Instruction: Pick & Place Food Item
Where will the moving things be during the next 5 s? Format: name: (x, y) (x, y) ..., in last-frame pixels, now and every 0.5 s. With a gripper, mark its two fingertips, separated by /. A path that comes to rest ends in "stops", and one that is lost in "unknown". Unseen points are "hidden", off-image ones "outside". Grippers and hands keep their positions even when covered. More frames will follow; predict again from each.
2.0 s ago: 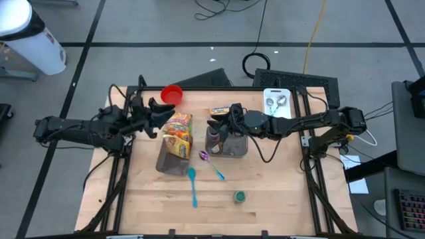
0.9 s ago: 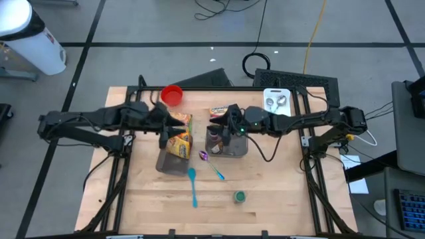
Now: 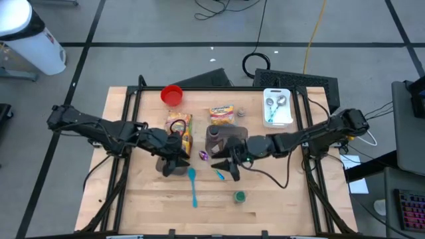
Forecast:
robot's left gripper: (190, 158)/(190, 165) (190, 162)/(189, 169) (194, 166)/(191, 173) (194, 160)/(191, 167) (206, 170)/(205, 177) (207, 166)/(205, 173) (201, 158)/(198, 166) (195, 153)/(191, 161) (195, 153)/(192, 161) (196, 154)/(194, 162) (197, 163)/(194, 171)
robot's right gripper: (211, 165)/(212, 158) (218, 185)/(218, 173) (232, 194)/(232, 184) (241, 207)/(239, 198) (236, 202)/(235, 194) (227, 197)/(227, 197) (216, 189)/(215, 184) (215, 187)/(207, 177) (220, 186)/(211, 173) (233, 199)/(228, 184) (237, 197)/(234, 183)

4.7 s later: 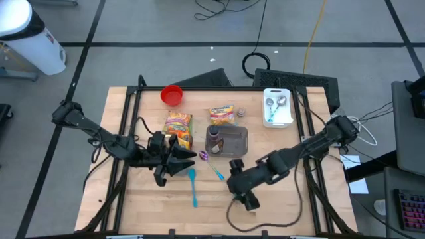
green-capped spice jar: hidden (239, 197) (239, 197) (239, 197) (239, 197) (237, 199) (237, 198) (238, 197) (241, 176) (234, 153) (228, 147)
robot's left gripper: (197, 155)/(194, 163) (196, 165)/(194, 173) (202, 169)/(201, 176) (219, 164)/(221, 173) (222, 159)/(225, 168) (223, 157)/(225, 166) (222, 159)/(224, 167) (222, 161)/(224, 170) (224, 162)/(225, 172) (225, 149)/(224, 157) (216, 125)/(215, 134)
robot's right gripper: (234, 200)/(229, 185) (240, 196)/(237, 182) (249, 197)/(247, 184) (247, 201)/(246, 188) (243, 205)/(242, 193) (231, 206)/(230, 194) (230, 206)/(230, 195) (231, 206)/(230, 197) (234, 192)/(233, 183) (223, 162)/(223, 153) (219, 158)/(219, 149)

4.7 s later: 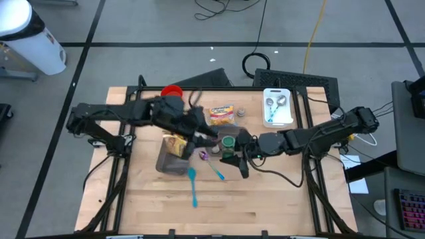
green-capped spice jar: (228, 147) (227, 147) (227, 147) (227, 147) (227, 146) (227, 145) (227, 144) (226, 143) (223, 134) (224, 129) (227, 126)
robot's left gripper: (218, 137)/(217, 146) (221, 122)/(220, 131) (230, 129)/(228, 142) (231, 133)/(231, 145) (229, 134)/(230, 146) (228, 135)/(230, 146) (228, 135)/(229, 143) (229, 136)/(228, 145) (225, 126)/(225, 135) (222, 113)/(223, 122) (235, 115)/(237, 124)
robot's right gripper: (220, 159)/(221, 151) (219, 157)/(219, 149) (223, 162)/(222, 153) (223, 161)/(222, 153) (223, 160)/(222, 152) (222, 159)/(221, 152) (222, 157)/(221, 150) (222, 158)/(221, 149) (226, 151)/(225, 141) (246, 130)/(249, 120) (251, 131)/(253, 124)

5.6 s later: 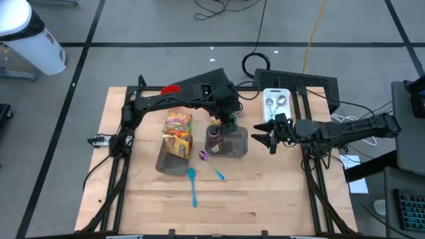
green-capped spice jar: (230, 122) (229, 129) (228, 136) stops
robot's left gripper: (233, 116)/(235, 125) (232, 125)/(235, 134) (230, 127)/(233, 135) (231, 128)/(234, 136) (230, 126)/(232, 134) (231, 128)/(232, 136) (231, 130)/(233, 138) (229, 130)/(231, 139) (229, 129)/(232, 138) (236, 117)/(239, 127) (229, 99)/(232, 110)

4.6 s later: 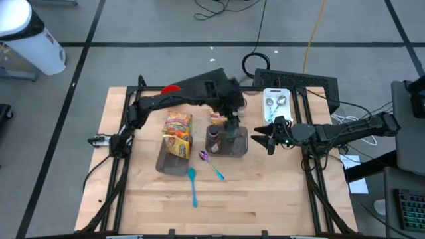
robot's left gripper: (237, 112)/(240, 122) (225, 97)/(228, 108) (214, 116)/(217, 126) (194, 120)/(196, 128) (165, 111)/(165, 118) (154, 91)/(157, 98) (159, 85)/(164, 90) (164, 104)/(169, 105) (160, 116)/(168, 117) (160, 114)/(167, 114) (163, 121)/(168, 122)
robot's right gripper: (251, 136)/(254, 130) (251, 138)/(254, 132) (251, 135)/(252, 129) (252, 130)/(254, 125) (253, 125)/(255, 121) (254, 121)/(257, 119) (255, 115)/(258, 113) (251, 118)/(253, 114) (249, 117)/(250, 113) (237, 105)/(239, 101) (229, 100)/(232, 97)

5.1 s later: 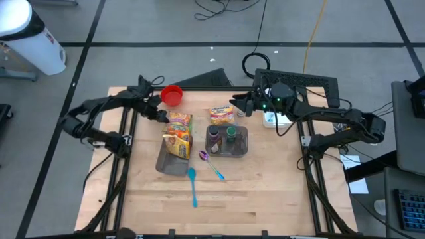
green-edged ramen packet: (178, 123) (178, 122) (176, 121) (176, 121) (171, 110) (173, 102) (179, 102) (194, 112) (200, 114) stops
robot's left gripper: (164, 121)/(169, 122) (165, 121)/(170, 122) (167, 121)/(168, 121) (167, 119)/(167, 119) (166, 109)/(166, 109) (166, 101)/(166, 101) (170, 97)/(170, 97) (187, 105)/(187, 105) (195, 106)/(195, 106) (197, 106)/(197, 106) (201, 104)/(201, 104)
robot's right gripper: (229, 100)/(232, 97) (229, 99)/(232, 96) (229, 99)/(232, 96) (229, 99)/(232, 96) (229, 100)/(232, 96) (229, 102)/(231, 98) (228, 104)/(227, 97) (221, 107)/(220, 101) (210, 113)/(209, 108) (207, 110)/(208, 105) (207, 115)/(206, 109)

